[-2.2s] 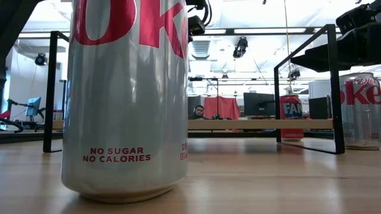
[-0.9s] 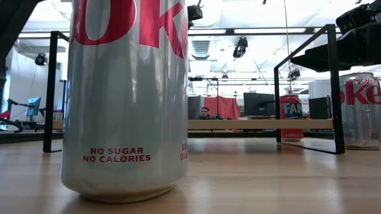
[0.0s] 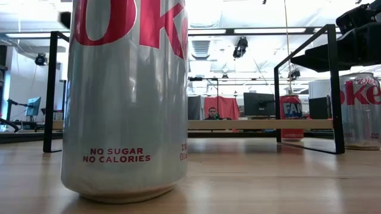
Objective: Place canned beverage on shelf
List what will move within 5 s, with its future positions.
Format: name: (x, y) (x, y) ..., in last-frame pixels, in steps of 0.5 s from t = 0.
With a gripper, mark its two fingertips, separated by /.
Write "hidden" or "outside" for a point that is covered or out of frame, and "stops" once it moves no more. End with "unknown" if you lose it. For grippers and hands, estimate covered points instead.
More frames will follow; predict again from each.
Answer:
robot's left gripper: (94, 59)/(113, 59) (39, 52)/(65, 50) outside outside outside outside outside outside outside outside outside

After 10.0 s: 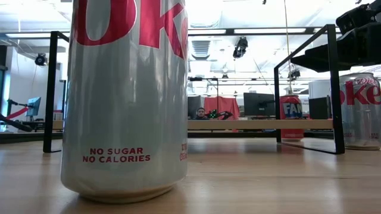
robot's left gripper: outside outside outside outside (78, 14)/(112, 6) (119, 26)/(148, 17) (131, 36)/(156, 29) (140, 49)/(163, 45) (142, 57)/(165, 53) (143, 61)/(167, 58) (140, 64)/(164, 61)

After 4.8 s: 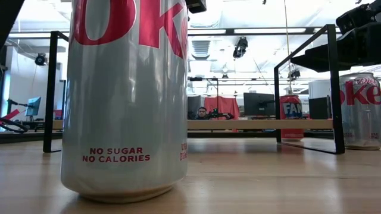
silver Diet Coke can: (126, 86) (126, 86) (126, 86) (126, 86) (126, 86) (126, 86) (126, 86) (126, 86) (126, 86) (127, 86) (138, 87)
robot's left gripper: (141, 63)/(165, 60) (141, 63)/(166, 61) (139, 64)/(168, 60) (133, 61)/(172, 56) (129, 44)/(174, 33) (113, 21)/(173, 5) outside outside outside outside (74, 36)/(184, 21)

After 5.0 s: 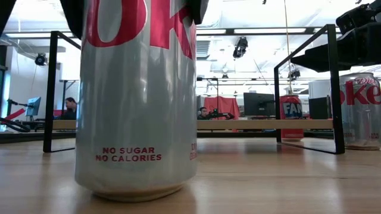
silver Diet Coke can: (138, 87) (141, 87) (160, 52) (183, 62) (200, 64) (206, 54) (213, 53) (205, 66) (205, 72) (204, 77) (203, 77)
robot's left gripper: (74, 36)/(184, 21) (87, 41)/(180, 27) (110, 14)/outside (152, 43)/(213, 24) (163, 44)/(219, 25) (164, 25)/(217, 3) (184, 42)/(225, 24) (182, 53)/(218, 40) (180, 63)/(215, 54) stops

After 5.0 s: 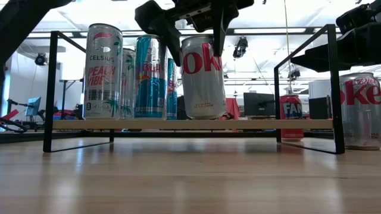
robot's left gripper: (180, 65)/(215, 57) (179, 65)/(214, 56) (177, 65)/(217, 55) (182, 67)/(227, 54) (183, 61)/(227, 47) (183, 44)/(224, 26) (147, 7)/outside (81, 25)/(99, 8) (95, 35)/(101, 26) (99, 54)/(106, 38) (91, 57)/(95, 42)

